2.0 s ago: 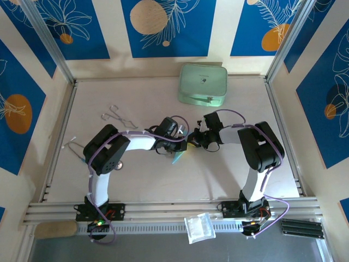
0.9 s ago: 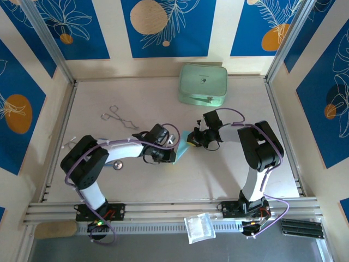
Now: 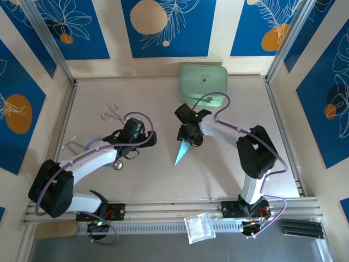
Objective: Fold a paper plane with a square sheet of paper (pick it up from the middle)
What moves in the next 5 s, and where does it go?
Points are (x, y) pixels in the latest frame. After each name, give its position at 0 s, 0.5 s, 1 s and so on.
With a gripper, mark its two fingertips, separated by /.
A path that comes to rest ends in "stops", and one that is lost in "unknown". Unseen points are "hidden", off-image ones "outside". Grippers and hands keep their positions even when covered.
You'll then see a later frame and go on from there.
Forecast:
light blue paper plane: (187, 144) (187, 144) (185, 145) (168, 139) (162, 138) (165, 141) (168, 144) (170, 144) stops
robot's left gripper: (134, 139)/(152, 136) (132, 140)/(150, 137) (132, 140)/(150, 136) (126, 143)/(143, 137) (128, 144)/(142, 138) (150, 145)/(154, 143) (155, 146)/(159, 143) (159, 145)/(163, 142) (163, 143)/(166, 141) (160, 141)/(163, 138) (166, 142)/(168, 140)
robot's right gripper: (184, 139)/(194, 141) (187, 143)/(195, 145) (190, 143)/(192, 144) (177, 134)/(177, 134) (168, 140)/(168, 140) (172, 141)/(172, 141) (174, 142)/(176, 142) (177, 143)/(179, 144) stops

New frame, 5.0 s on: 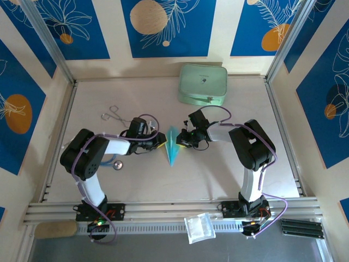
light blue paper plane: (172, 145) (173, 140) (171, 142) (171, 143) (173, 144) (173, 144) (173, 144) (173, 144) (173, 144) (173, 137) (173, 128)
robot's left gripper: (166, 142)/(168, 140) (164, 138)/(164, 138) (159, 142)/(159, 142) (153, 144)/(158, 142) (165, 147)/(169, 146) (168, 148)/(172, 147) (171, 152)/(176, 151) (172, 152)/(176, 151) (172, 150)/(174, 150) (171, 145)/(171, 145) (170, 130)/(170, 130)
robot's right gripper: (178, 143)/(179, 144) (180, 139)/(181, 139) (180, 141)/(181, 141) (180, 144)/(180, 144) (180, 144)/(180, 144) (180, 144)/(180, 144) (178, 141)/(178, 141) (177, 141)/(178, 141) (177, 141)/(178, 142) (180, 134)/(186, 137) (201, 130)/(210, 135)

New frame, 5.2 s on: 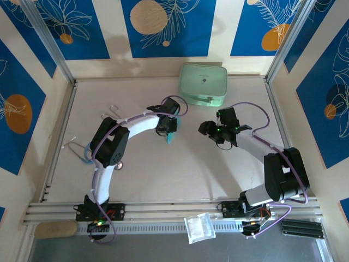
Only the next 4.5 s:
robot's left gripper: (169, 129)/(170, 129) (167, 130)/(170, 130) (166, 128)/(172, 128) (167, 126)/(173, 126) (165, 117)/(173, 116) (126, 109)/(145, 105) (90, 133)/(109, 128) (99, 127)/(119, 127) (104, 126)/(123, 127) (104, 124)/(123, 125)
robot's right gripper: (202, 130)/(210, 135) (200, 131)/(209, 136) (200, 132)/(208, 136) (200, 132)/(208, 137) (200, 130)/(209, 136) (209, 110)/(227, 114) (232, 122)/(251, 127) (225, 121)/(243, 122) (221, 123)/(238, 122) (221, 122)/(238, 122)

